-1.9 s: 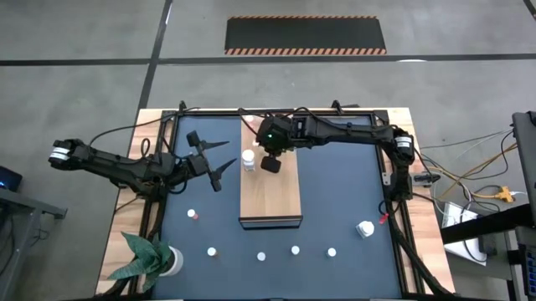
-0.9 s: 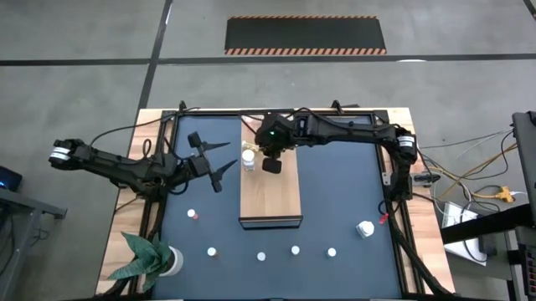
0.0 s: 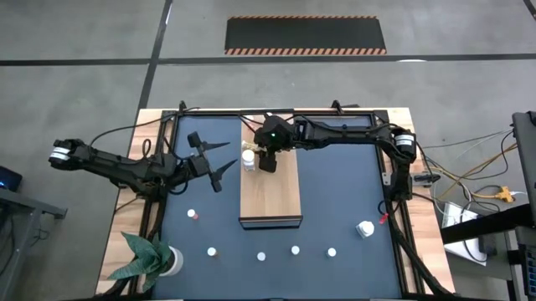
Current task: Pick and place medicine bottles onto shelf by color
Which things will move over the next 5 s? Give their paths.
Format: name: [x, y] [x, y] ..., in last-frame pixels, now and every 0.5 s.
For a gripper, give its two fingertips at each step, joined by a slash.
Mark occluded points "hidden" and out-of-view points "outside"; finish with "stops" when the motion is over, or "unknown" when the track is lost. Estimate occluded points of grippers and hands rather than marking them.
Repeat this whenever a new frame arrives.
small yellow bottle with white cap: [250, 146] [250, 145] [252, 139] [267, 150] [273, 154] [273, 154] [274, 153] [280, 152] [287, 158] [289, 163] [288, 164]
robot's left gripper: [230, 143]/[236, 158] [230, 143]/[236, 158] [229, 143]/[236, 158] [229, 143]/[236, 158] [230, 144]/[236, 160] [230, 144]/[237, 160] [231, 144]/[237, 160] [232, 145]/[238, 161] [250, 159]/[253, 178] [286, 151]/[291, 168] [286, 152]/[291, 168]
robot's right gripper: [255, 151]/[257, 141] [256, 148]/[257, 144] [257, 141]/[258, 137] [274, 141]/[275, 139] [276, 156]/[279, 147] [271, 159]/[275, 149] [273, 155]/[274, 152] [279, 150]/[280, 146] [289, 162]/[290, 157] [291, 167]/[292, 161] [291, 167]/[291, 162]

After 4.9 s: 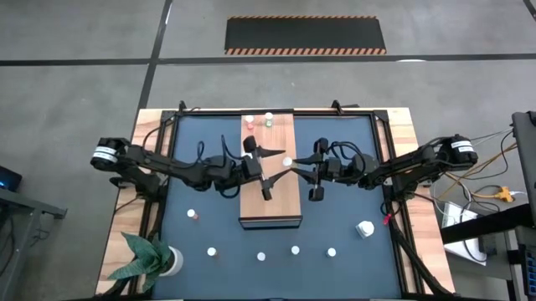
small yellow bottle with white cap: [288, 164] [288, 164] [289, 165] [289, 164] [269, 149] [246, 132] [248, 134] stops
robot's left gripper: [285, 151]/[291, 168] [288, 154]/[293, 169] [289, 158]/[292, 165] [289, 158]/[291, 165] [272, 144]/[274, 151] [242, 123]/[244, 129] [253, 131]/[254, 137] stops

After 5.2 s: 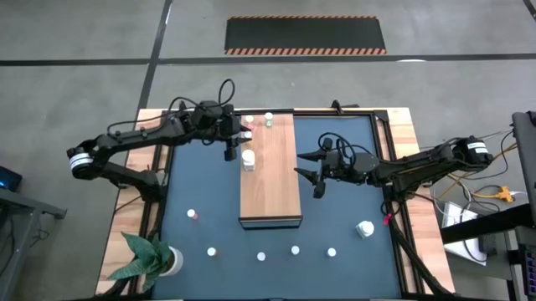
robot's left gripper: [250, 131]/[251, 138] [251, 131]/[252, 137] [251, 131]/[252, 138] [250, 131]/[251, 140] [249, 127]/[250, 140] [234, 124]/[236, 138] [236, 134]/[236, 138] [242, 133]/[242, 134] stops

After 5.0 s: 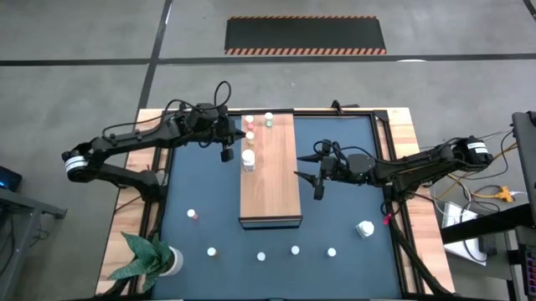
large white medicine bottle: [364, 229] [364, 229] [364, 229] [364, 229] [364, 229] [364, 229] [364, 229] [365, 230] hidden [309, 180] [296, 166]
robot's left gripper: [245, 134]/[245, 135] [238, 126]/[238, 127] [241, 136]/[241, 137] [243, 144]/[243, 145] [243, 144]/[243, 144] [243, 143]/[243, 144] [243, 143]/[243, 144] [243, 143]/[243, 144] [244, 144]/[244, 144] [244, 149]/[244, 150] [238, 150]/[238, 151]
robot's right gripper: [294, 171]/[296, 159] [296, 178]/[298, 167] [310, 210]/[312, 201] [354, 220]/[363, 213] [362, 231]/[371, 224] [362, 234]/[375, 224] [361, 233]/[372, 224] [363, 234]/[370, 228] [346, 211]/[354, 205] [318, 189]/[324, 182] [293, 170]/[298, 162]

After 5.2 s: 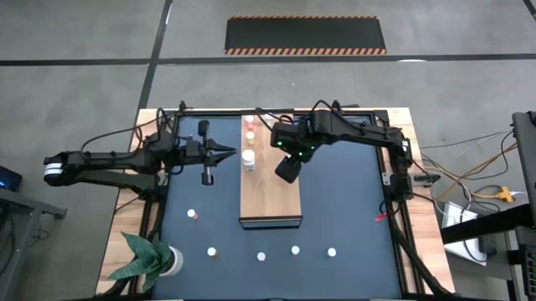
large white medicine bottle: [289, 160] [288, 159] [287, 160] [288, 161] [290, 161] [289, 162] [283, 165] [277, 165] stops
robot's right gripper: [290, 167]/[295, 159] [290, 163]/[295, 155] [288, 163]/[292, 154] [286, 164]/[292, 152] [294, 158]/[297, 149] [303, 159]/[303, 159] [288, 169]/[288, 169] [292, 161]/[292, 161] [282, 167]/[282, 167] [283, 159]/[283, 159] [274, 158]/[274, 158]

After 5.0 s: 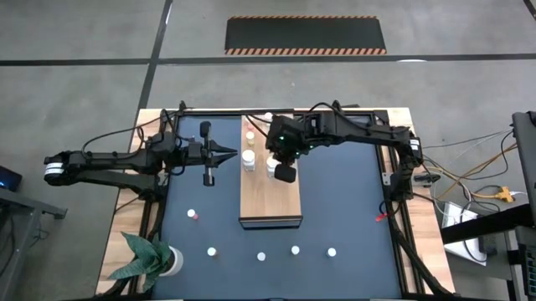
large white medicine bottle: [274, 166] [272, 164] [269, 161] stops
robot's left gripper: [237, 151]/[237, 152] [237, 151]/[237, 152] [237, 151]/[237, 152] [237, 151]/[237, 152] [237, 151]/[237, 152] [237, 151]/[237, 152] [238, 153]/[238, 153] [236, 168]/[236, 169] [237, 178]/[236, 179] stops
robot's right gripper: [274, 158]/[274, 158] [270, 161]/[270, 161] [267, 157]/[267, 157] [267, 153]/[267, 153] [268, 151]/[268, 151] [275, 154]/[275, 154] [291, 203]/[291, 203] [304, 241]/[304, 241] [307, 259]/[307, 258] [303, 258]/[301, 244] [295, 257]/[294, 244]

